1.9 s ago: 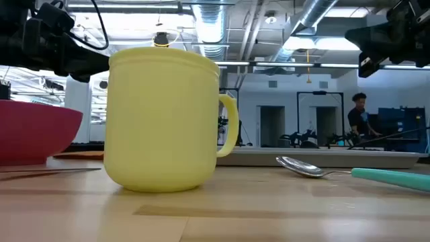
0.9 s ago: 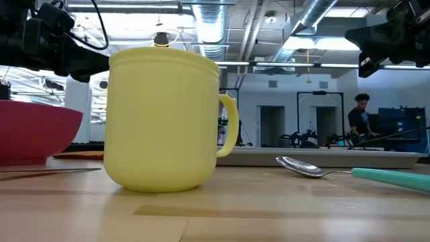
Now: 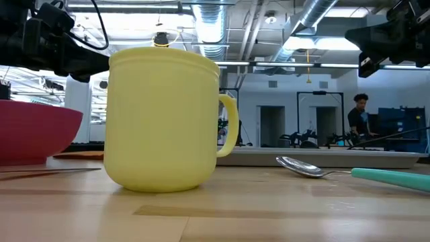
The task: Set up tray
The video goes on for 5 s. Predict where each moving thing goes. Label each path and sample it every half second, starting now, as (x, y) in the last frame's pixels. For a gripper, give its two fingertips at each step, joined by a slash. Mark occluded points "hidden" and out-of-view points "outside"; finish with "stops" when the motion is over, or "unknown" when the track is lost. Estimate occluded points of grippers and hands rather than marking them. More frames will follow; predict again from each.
robot's left gripper: (116, 66)/(112, 63) (116, 66)/(112, 63) (116, 65)/(112, 63) (115, 66)/(111, 61) (116, 67)/(113, 62) (116, 69)/(115, 62) (125, 34)/(124, 28) (147, 52)/(149, 49) (151, 69)/(153, 66) (151, 75)/(154, 72) (151, 75)/(154, 72)
robot's right gripper: (345, 37)/(345, 37) (345, 37)/(345, 37) (345, 37)/(345, 37) (345, 37)/(345, 37) (346, 27)/(346, 28) (338, 30)/(338, 30) (341, 21)/(338, 27) outside/(314, 8) (270, 33)/(260, 43) (227, 74)/(211, 87) (222, 104)/(210, 112)

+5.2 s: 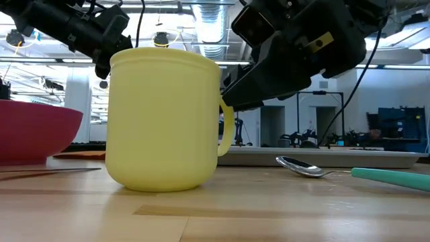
yellow mug: (168, 120) (171, 119) (171, 120) (162, 97) (198, 78) (288, 104) (310, 122) (326, 136) stops
robot's right gripper: (225, 101)/(212, 110) (230, 99)/(217, 107) (225, 101)/(218, 105) (209, 88)/(207, 94) (232, 53)/(232, 58) (309, 83)/(310, 83) (327, 113)/(329, 113) (336, 126)/(339, 125) (329, 126)/(335, 126) (329, 128)/(339, 128) (321, 89)/(330, 91)

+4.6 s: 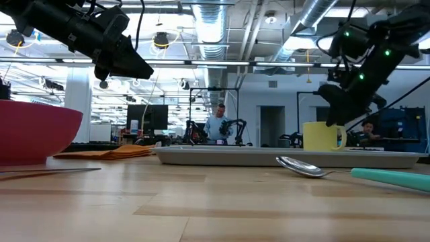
teal plate: hidden hidden hidden hidden hidden hidden hidden hidden (403, 69) (370, 82) (314, 105)
robot's right gripper: (327, 124)/(337, 124) (324, 80)/(333, 83) (389, 57)/(386, 71) outside outside outside/(427, 145) outside outside outside (301, 78)/(301, 78) (268, 112)/(268, 112)

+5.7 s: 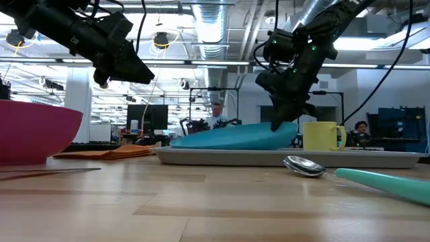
teal plate: (235, 137) (234, 141) (232, 145) stops
pink bowl: (19, 132) (19, 132) (19, 132) (19, 132) (19, 132) (19, 132) (19, 132) (19, 132) (14, 132) (51, 97) (130, 100)
robot's left gripper: (152, 80)/(155, 77) (152, 81)/(155, 77) (151, 76)/(154, 72) outside (125, 52)/(122, 47) (110, 88)/(104, 86) (77, 103)/(66, 104) (73, 117)/(60, 119) (57, 136)/(44, 138) (84, 102)/(84, 102) (197, 38)/(197, 38)
robot's right gripper: (272, 130)/(274, 132) (268, 127)/(274, 130) (236, 84)/(242, 94) (233, 59)/(236, 72) (232, 62)/(235, 73) (256, 66)/(258, 76) (303, 47)/(303, 56) (333, 49)/(329, 56) (339, 51)/(338, 54) (368, 96)/(368, 93) (367, 96)/(367, 92)

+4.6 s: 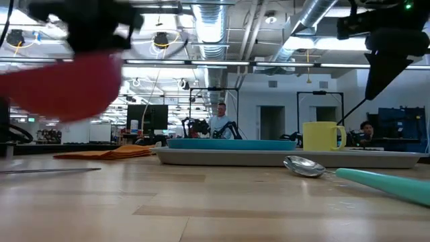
pink bowl: (60, 88) (147, 103) (234, 118) (229, 125) (223, 128) (223, 128) (226, 128) stops
robot's left gripper: (101, 81)/(101, 81) (209, 60)/(209, 60) (221, 124)/(221, 124) (212, 135)/(213, 135) (210, 135)/(212, 135) (221, 131)/(222, 131) (226, 130)/(228, 130) (231, 112)/(232, 112) (200, 65)/(201, 63) (171, 29)/(171, 27) (103, 81)/(101, 82)
robot's right gripper: (370, 99)/(370, 96) (368, 95)/(367, 92) (369, 94)/(369, 92) (370, 94)/(369, 91) (369, 94)/(369, 91) (369, 94)/(369, 91) (369, 94)/(369, 91) (369, 94)/(369, 91) (370, 94)/(369, 92) (381, 91)/(379, 89) (389, 88)/(389, 87)

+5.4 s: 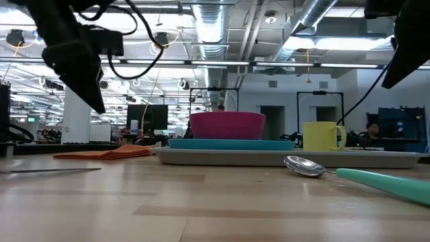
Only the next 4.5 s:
orange cloth napkin: (106, 153) (107, 153) (107, 153) (107, 153) (110, 152) (114, 144) (125, 107) (122, 78) (115, 66) (114, 60)
robot's left gripper: (105, 114)/(104, 114) (113, 136)/(108, 139) (109, 156)/(107, 163) (106, 161)/(107, 166) (107, 166)/(107, 166) (125, 133)/(125, 133) (134, 65)/(134, 65) (130, 28)/(130, 28) outside outside
robot's right gripper: (387, 87)/(387, 87) (368, 76)/(369, 81) (346, 74)/(346, 78) (338, 72)/(340, 77) (302, 63)/(306, 70) (291, 74)/(294, 79) (265, 41)/(264, 45) outside (211, 15)/(210, 18) (156, 34)/(159, 36)

